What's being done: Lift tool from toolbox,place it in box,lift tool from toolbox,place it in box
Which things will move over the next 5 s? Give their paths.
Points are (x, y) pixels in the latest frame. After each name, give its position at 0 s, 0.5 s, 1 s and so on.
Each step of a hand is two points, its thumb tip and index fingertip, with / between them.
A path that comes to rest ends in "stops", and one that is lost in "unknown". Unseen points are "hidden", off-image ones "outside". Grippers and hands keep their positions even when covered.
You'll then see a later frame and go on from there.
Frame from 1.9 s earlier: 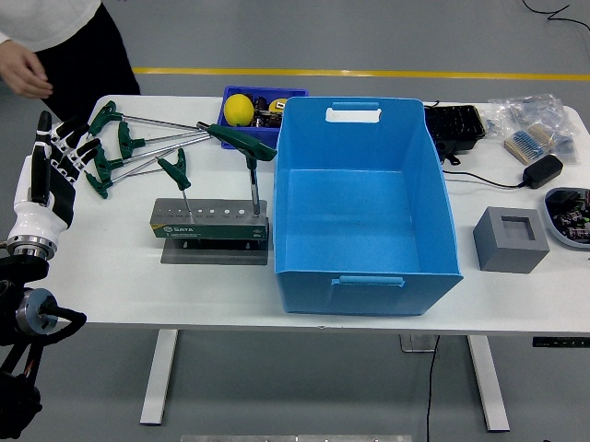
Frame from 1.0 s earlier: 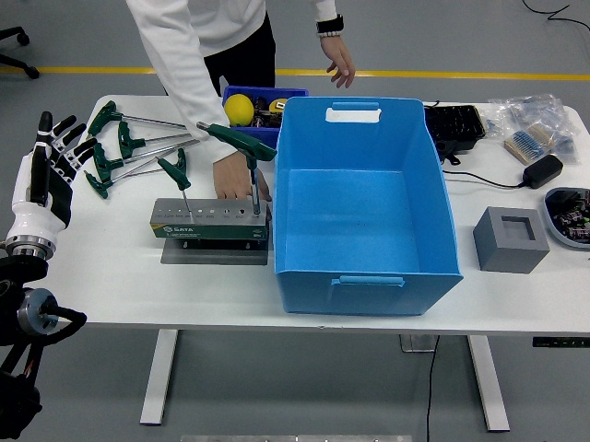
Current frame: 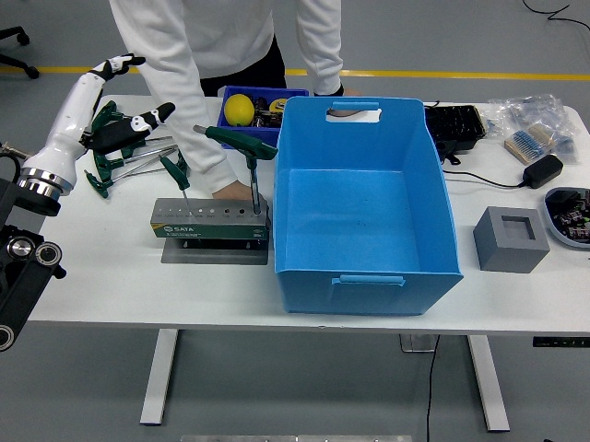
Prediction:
large green T-handle hex key: (245, 164) (245, 164) (245, 164) (245, 164) (245, 164) (245, 164) (246, 164) (246, 164) (248, 164) (252, 161) (257, 153)
white and black robot hand: (172, 107)/(144, 60) (254, 166)/(251, 93) (271, 184)/(276, 115) (267, 186)/(267, 136) (260, 185)/(248, 138) (277, 181)/(256, 139) (280, 175)/(257, 136) (278, 178)/(255, 137) (283, 171)/(254, 136) (289, 167)/(258, 132) (289, 147)/(263, 117)

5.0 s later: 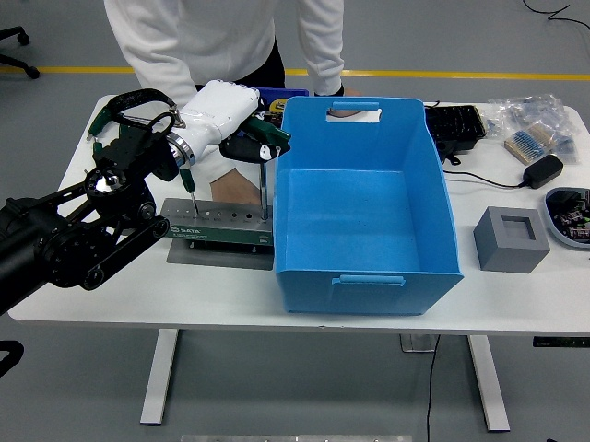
large green T-handle hex key: (257, 153) (261, 131) (277, 95) (332, 136) (356, 194) (356, 213) (351, 212) (356, 206) (360, 203) stops
white and black robot hand: (289, 147)/(263, 117) (293, 119)/(266, 87) (312, 77)/(281, 40) (368, 121)/(340, 81) (391, 181)/(367, 143) (391, 204)/(374, 166) (398, 214)/(399, 159) (352, 200)/(358, 143) (265, 185)/(256, 146) (232, 215)/(218, 185) (216, 217)/(195, 192)
human hand on the left: (267, 207)/(254, 220) (265, 205)/(254, 218) (255, 200)/(242, 213) (233, 197)/(221, 205) (223, 197)/(211, 205) stops
human hand on the right: (331, 108)/(341, 114) (331, 108)/(341, 114) (331, 108)/(341, 114) (341, 100)/(354, 109) (347, 102)/(351, 119) (338, 103)/(336, 118) (332, 99)/(342, 109) (327, 101)/(339, 110) (325, 105)/(336, 113) stops

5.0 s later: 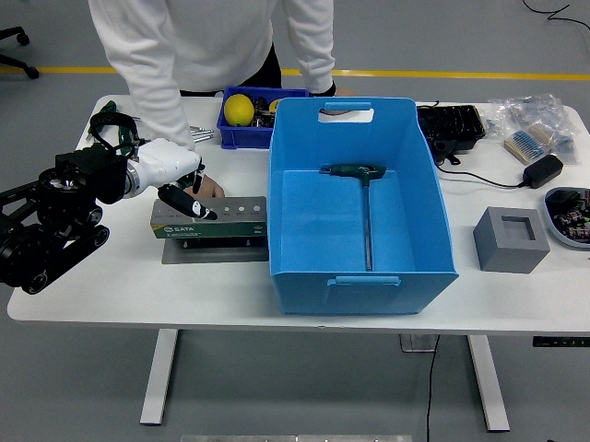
small green T-handle hex key: (179, 185) (179, 185) (179, 185) (180, 186) (182, 180) (185, 170) (194, 144) (218, 113) (273, 129) (335, 183) (367, 215)
white and black robot hand: (216, 217)/(195, 192) (214, 219)/(187, 194) (213, 218)/(183, 193) (216, 220)/(186, 194) (212, 210)/(184, 185) (213, 192)/(187, 169) (222, 159)/(194, 139) (248, 125)/(213, 109) (304, 136)/(265, 123) (367, 188)/(328, 175) (382, 242)/(383, 196)
human hand on the left: (223, 196)/(210, 205) (223, 196)/(210, 205) (223, 196)/(210, 205) (223, 197)/(210, 205) (193, 151)/(179, 158) (147, 86)/(129, 94) (100, 30)/(84, 37) (82, 16)/(74, 20) outside outside outside
human hand on the right: (325, 105)/(336, 113) (325, 105)/(336, 113) (325, 105)/(336, 113) (325, 105)/(336, 113) (325, 105)/(336, 113) (325, 93)/(330, 101) (298, 71)/(303, 80) (198, 51)/(206, 58) (107, 41)/(113, 46) outside outside

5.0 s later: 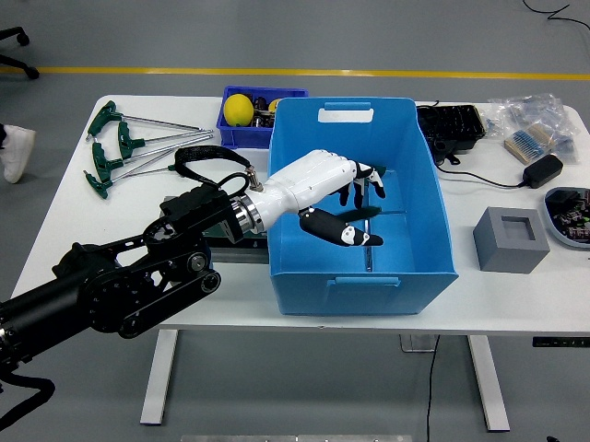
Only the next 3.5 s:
small green T-handle hex key: (367, 215) (389, 253) stops
white and black robot hand: (382, 242)/(383, 196) (373, 235)/(379, 174) (283, 131)/(270, 97) (178, 112)/(190, 107) (103, 116)/(126, 122) (88, 128)/(113, 133) (93, 133)/(118, 139) (94, 134)/(119, 140)

